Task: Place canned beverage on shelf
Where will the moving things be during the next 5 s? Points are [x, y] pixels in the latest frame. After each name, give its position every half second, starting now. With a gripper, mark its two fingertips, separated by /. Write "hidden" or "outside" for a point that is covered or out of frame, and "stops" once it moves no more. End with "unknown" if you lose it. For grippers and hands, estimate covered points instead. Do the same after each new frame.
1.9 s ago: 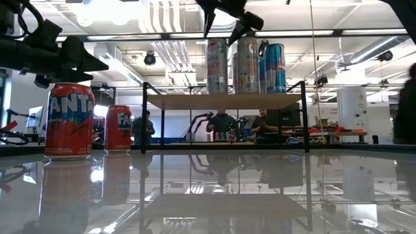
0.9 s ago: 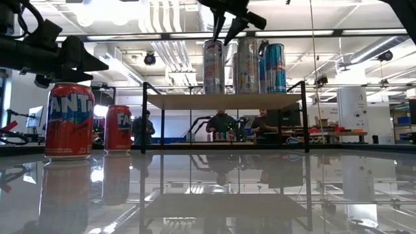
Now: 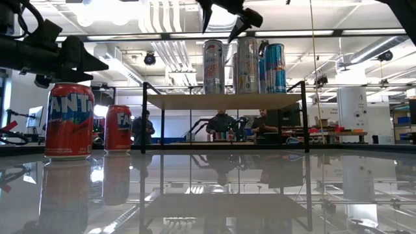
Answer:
robot's right gripper: [205, 33]/[228, 43] [202, 42]/[226, 50] [202, 46]/[227, 52] [204, 47]/[226, 53] [207, 47]/[223, 52] [207, 41]/[224, 46] [212, 44]/[229, 48] [211, 43]/[230, 47] [211, 33]/[231, 39] [234, 25]/[254, 28] [237, 29]/[262, 34]

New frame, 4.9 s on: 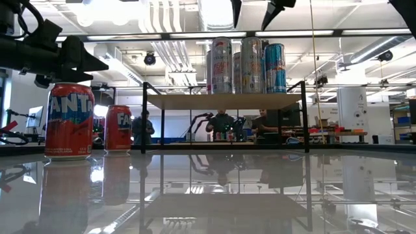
robot's right gripper: [237, 29]/[262, 34] [237, 36]/[263, 41] [238, 43]/[264, 47] [239, 47]/[266, 50] [237, 46]/[263, 50] [235, 51]/[261, 54] [231, 50]/[258, 55] [235, 47]/[262, 50] [246, 25]/[271, 31] [274, 14]/[296, 27] [278, 22]/[295, 44]

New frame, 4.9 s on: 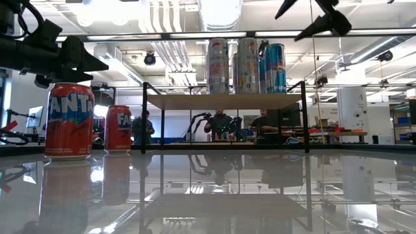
robot's left gripper: [92, 77]/[107, 68] [92, 77]/[107, 68] [92, 77]/[107, 68] [92, 77]/[107, 68] [92, 77]/[107, 68] [92, 77]/[107, 68] [92, 77]/[107, 68] [92, 77]/[107, 68] [92, 78]/[106, 76] [92, 78]/[106, 77] [93, 76]/[107, 57]
robot's right gripper: [277, 18]/[295, 39] [291, 24]/[294, 57] [299, 35]/[291, 54] [321, 38]/[311, 57] [326, 62]/[320, 76] stops

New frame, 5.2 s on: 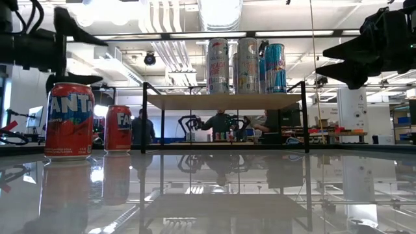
robot's left gripper: [101, 77]/[107, 47] [106, 59]/[108, 25] [114, 42]/[130, 17] [91, 52]/[121, 42] [94, 82]/[126, 79] [104, 87]/[137, 86] [107, 87]/[132, 91] [123, 105]/[137, 109] [118, 108]/[129, 114] [112, 115]/[123, 120] [111, 120]/[123, 122]

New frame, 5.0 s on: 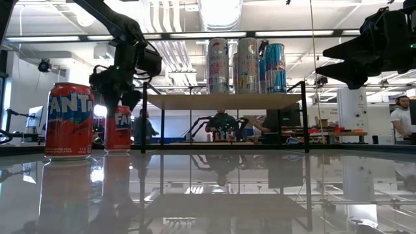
red Fanta can: [118, 129] [116, 129] [114, 129] [110, 129] [110, 129] [110, 129] [110, 129] [109, 128] [108, 128] [107, 125] [108, 117]
robot's left gripper: [111, 120]/[123, 122] [107, 120]/[129, 122] [105, 120]/[128, 122] [99, 119]/[127, 123] [93, 107]/[123, 112] [99, 106]/[128, 104] [102, 99]/[131, 98] [95, 103]/[125, 101] [94, 116]/[124, 116] [93, 119]/[121, 118] [95, 120]/[117, 119]

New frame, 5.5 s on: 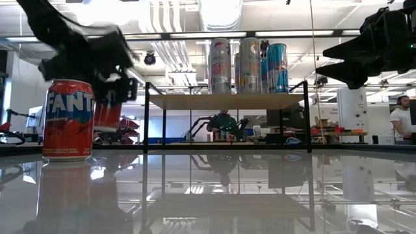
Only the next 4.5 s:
red Fanta can: [108, 109] [124, 70] [145, 54] [166, 58] [179, 70] [183, 80] stops
robot's left gripper: [102, 97]/[123, 98] [113, 59]/[133, 57] [138, 38]/[156, 35] [161, 53]/[179, 48] [172, 69]/[189, 66] [174, 76]/[192, 72] [173, 78]/[193, 74] [169, 66]/[193, 61] [148, 29]/[176, 24] [135, 52]/[164, 35]

